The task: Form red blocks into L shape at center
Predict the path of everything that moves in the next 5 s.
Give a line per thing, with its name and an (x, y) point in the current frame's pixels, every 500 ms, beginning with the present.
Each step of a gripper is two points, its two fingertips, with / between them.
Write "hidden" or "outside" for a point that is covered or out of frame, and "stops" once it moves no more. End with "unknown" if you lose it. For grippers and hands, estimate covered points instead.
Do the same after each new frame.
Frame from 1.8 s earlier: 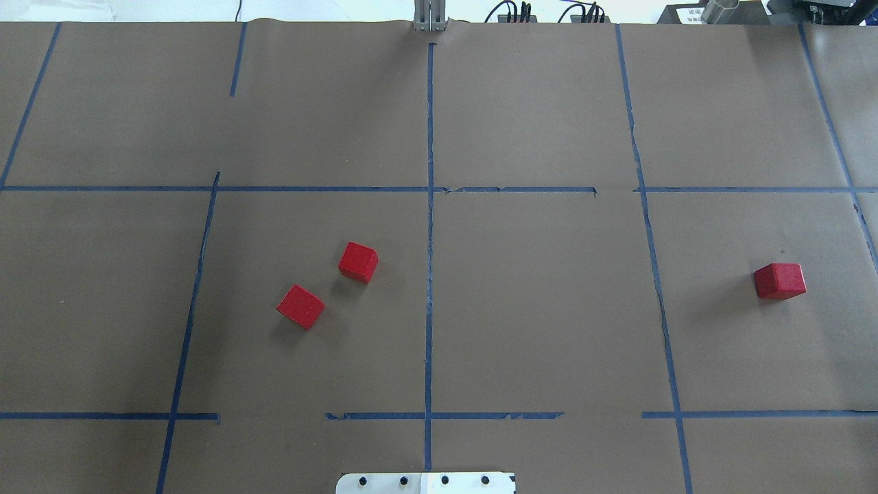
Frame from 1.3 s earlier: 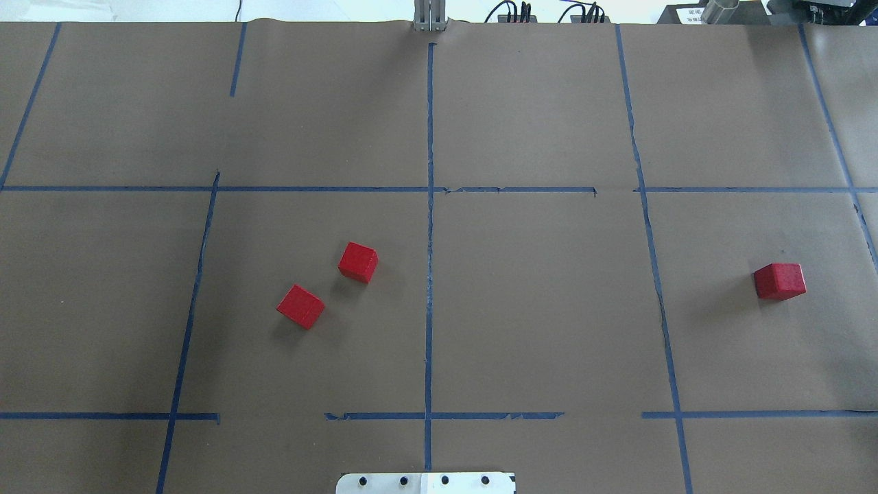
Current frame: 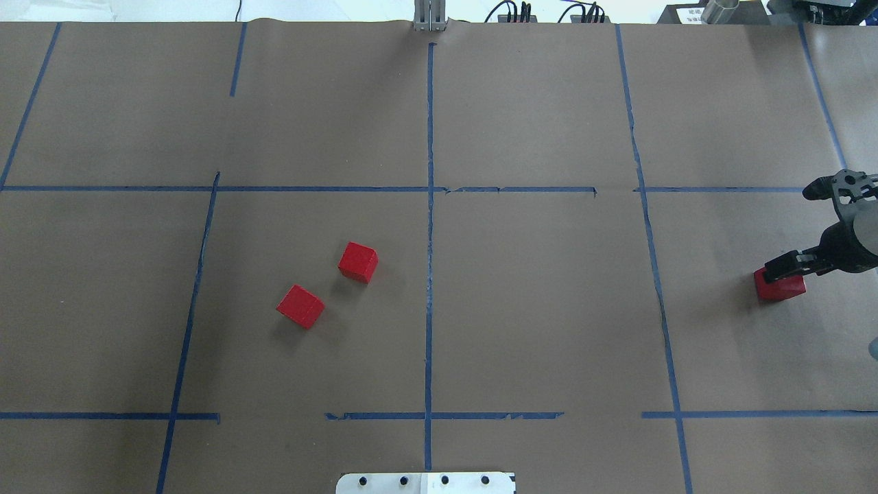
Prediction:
red block: (779, 283) (773, 280) (767, 278) (734, 263) (612, 243) (487, 249) (433, 271) (427, 283) stops
robot's right gripper: (763, 280)/(810, 272) (749, 285)/(793, 277) (749, 282)/(776, 277) (716, 262)/(743, 258) (588, 236)/(616, 234) (461, 244)/(490, 246) (412, 268)/(442, 272) (411, 279)/(440, 283) (412, 282)/(441, 284) (410, 283)/(442, 286) (399, 267)/(451, 272)

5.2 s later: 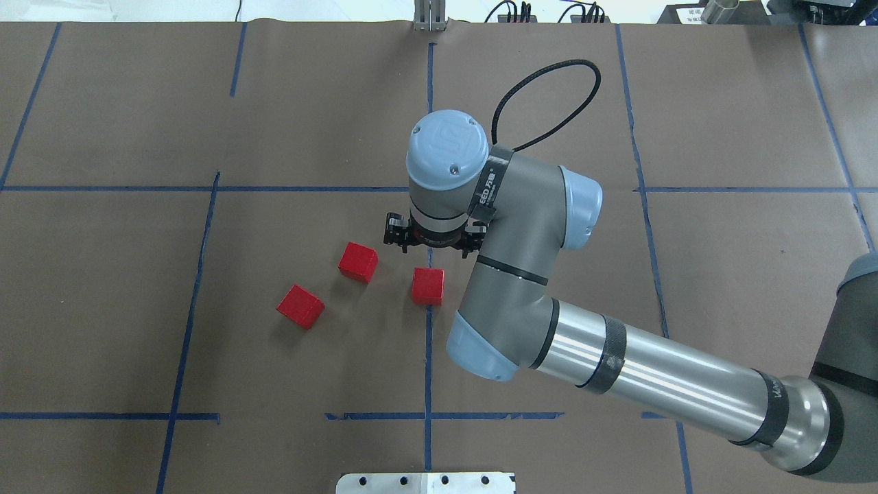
robot's left gripper: outside outside outside outside (52, 153)/(93, 174) (218, 183)/(263, 202) (301, 229)/(349, 244) (323, 249)/(372, 259) (335, 261)/(384, 268) (343, 266)/(387, 272) (343, 258)/(384, 267)
robot's right gripper: (409, 246)/(463, 250) (510, 161)/(565, 167) (687, 129)/(739, 124) outside outside outside outside outside stops

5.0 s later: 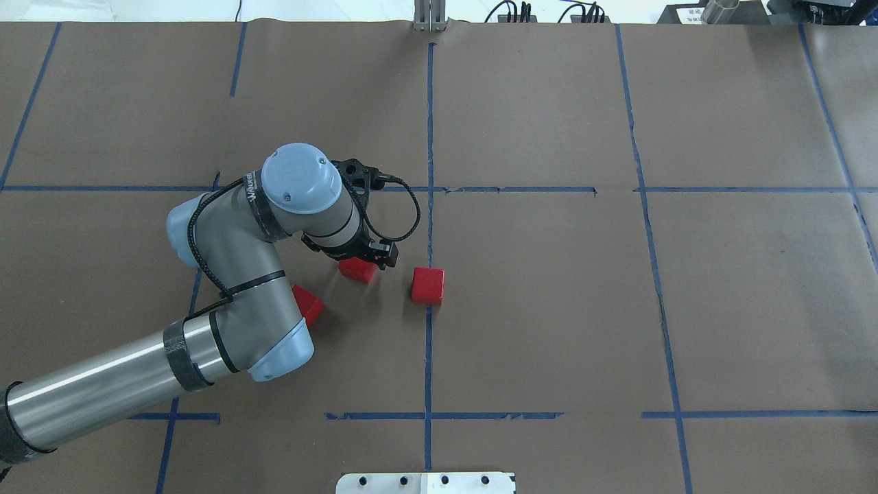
red block: (358, 263) (357, 262) (376, 249) (407, 233) (423, 246) (429, 255) (429, 257) stops
robot's left gripper: (343, 258)/(384, 266) (345, 259)/(378, 266) (359, 245)/(388, 250) (395, 234)/(425, 236) (413, 251)/(443, 251) (416, 257)/(445, 257) (416, 260)/(445, 260) stops

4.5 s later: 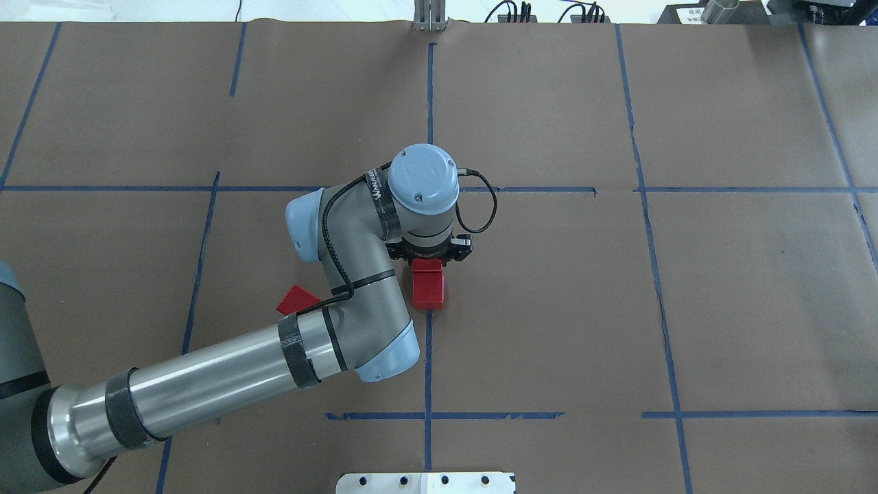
robot's left gripper: (414, 262)/(443, 262) (416, 264)/(445, 265) (416, 265)/(445, 266) (416, 265)/(445, 266) (416, 265)/(445, 266) (416, 266)/(445, 266) (417, 266)/(446, 266) (416, 265)/(447, 266) (414, 264)/(452, 265) (399, 235)/(451, 235) (328, 227)/(380, 232)

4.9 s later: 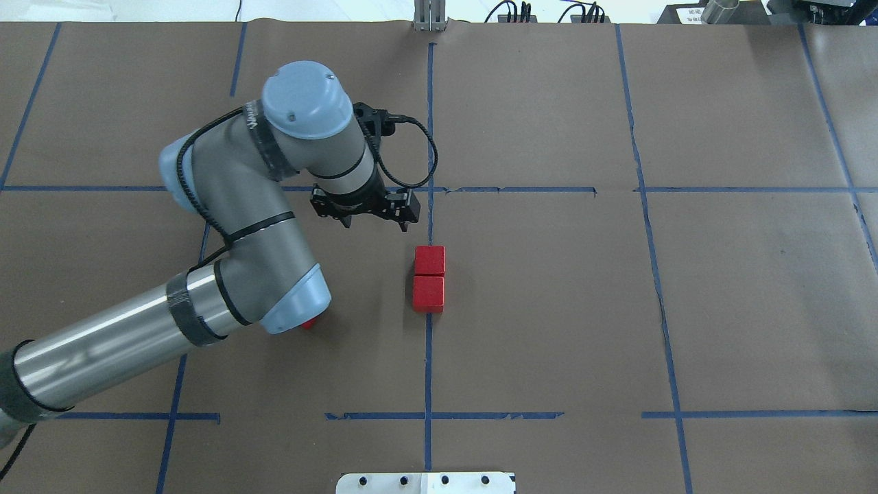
red block: (300, 306) (300, 306) (300, 306) (300, 306) (303, 308) (307, 310) (311, 313) (315, 311) (320, 309) (328, 289) (337, 269)
robot's left gripper: (353, 225)/(405, 228) (284, 241)/(335, 250) (282, 266)/(332, 280) (281, 286)/(329, 301) (285, 301)/(333, 317) (288, 310)/(333, 326) (293, 313)/(331, 327) (296, 314)/(331, 327) (303, 311)/(332, 321) (308, 282)/(339, 287) (307, 271)/(338, 260)

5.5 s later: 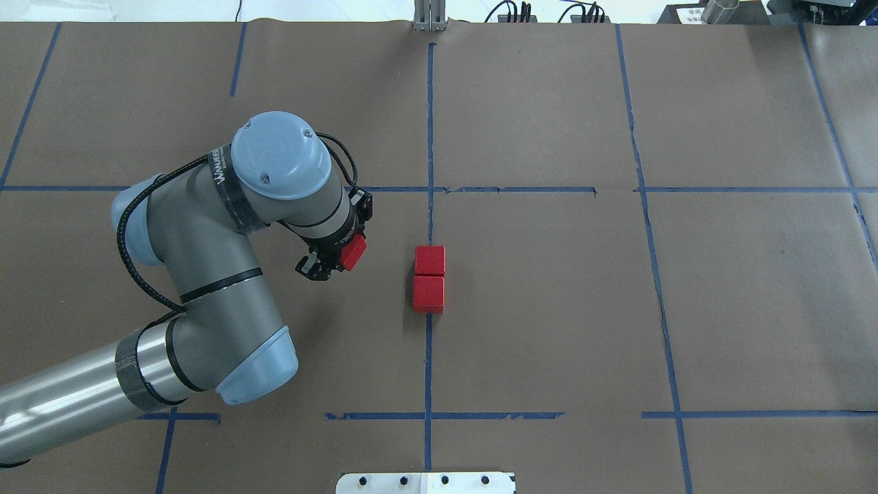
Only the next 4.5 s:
red block: (346, 248) (366, 228) (379, 233) (387, 246) (392, 256) (397, 263) stops
robot's left gripper: (339, 266)/(358, 239) (371, 241)/(373, 211) (386, 242)/(386, 214) (396, 269)/(398, 241) (400, 280)/(402, 251) stops

